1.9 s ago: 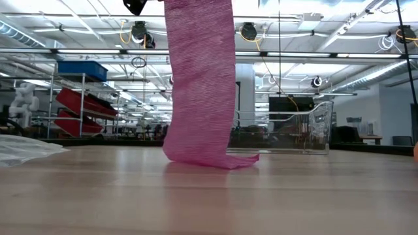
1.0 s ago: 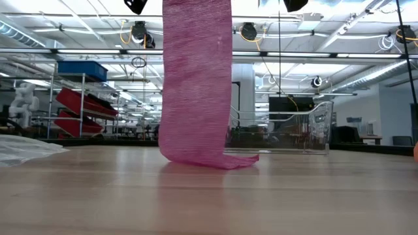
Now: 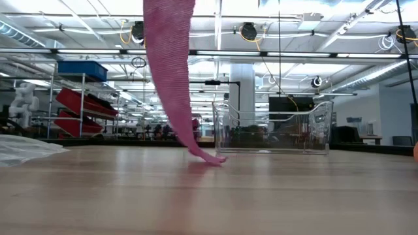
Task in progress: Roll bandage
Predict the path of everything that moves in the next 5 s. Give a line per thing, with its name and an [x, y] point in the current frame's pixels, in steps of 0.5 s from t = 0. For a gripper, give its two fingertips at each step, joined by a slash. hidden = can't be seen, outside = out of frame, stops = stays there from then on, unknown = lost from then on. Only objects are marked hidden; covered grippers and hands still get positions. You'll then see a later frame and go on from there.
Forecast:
pink bandage: [171, 65] [165, 69] [180, 75] [189, 76] [203, 78] [222, 78] [234, 56] [240, 20] [230, 20] [231, 8] [221, 8]
robot's right gripper: outside outside outside outside [203, 8]/[204, 13] [206, 12]/[206, 12] outside outside outside outside outside

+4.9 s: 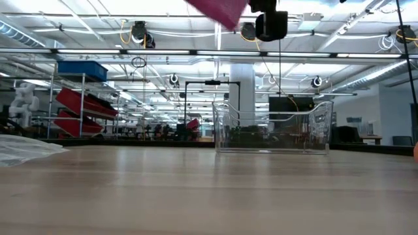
pink bandage: [221, 8] hidden [127, 121] [198, 79] [209, 77] [206, 82] [204, 81] [206, 80] [201, 77] [193, 12] [218, 6]
robot's right gripper: outside outside [263, 26]/[263, 46] outside/[248, 4] [232, 16]/[237, 29] [238, 51]/[246, 60] [201, 81]/[218, 94] [214, 128]/[215, 127] [206, 118]/[206, 118] outside outside

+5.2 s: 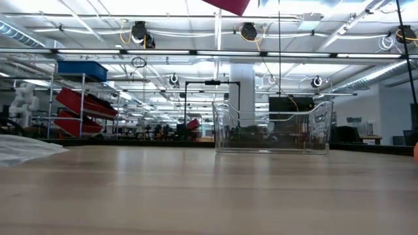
pink bandage: [229, 4] [223, 11] [218, 10] [219, 11] [235, 2] hidden hidden [191, 2] hidden hidden hidden
robot's left gripper: outside [198, 4]/[198, 4] [197, 8]/[197, 8] [195, 10]/[195, 10] outside outside outside outside outside outside outside

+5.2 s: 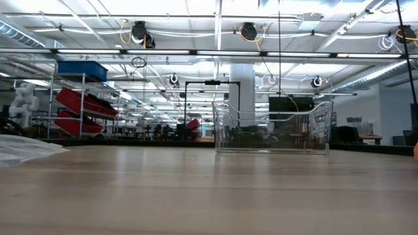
pink bandage: hidden hidden hidden hidden [208, 23] [210, 17] [211, 13] [212, 11] [213, 9] [215, 11] [217, 19]
robot's right gripper: outside outside outside outside outside [218, 34]/[229, 42] [259, 82]/[263, 91] [233, 34]/[235, 48] [217, 34]/[219, 41] [225, 57]/[225, 57] [227, 71]/[227, 71]

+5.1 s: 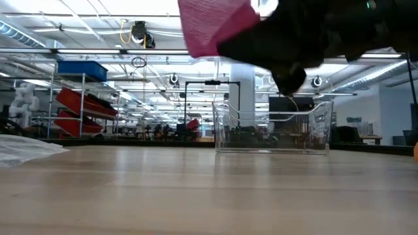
pink bandage: [217, 21] [217, 25] [217, 28] [217, 31] hidden hidden hidden hidden hidden hidden hidden
robot's right gripper: [218, 49]/[218, 49] [261, 8]/[249, 43] [255, 34]/[264, 31] [208, 55]/[213, 60] outside outside outside outside outside outside outside

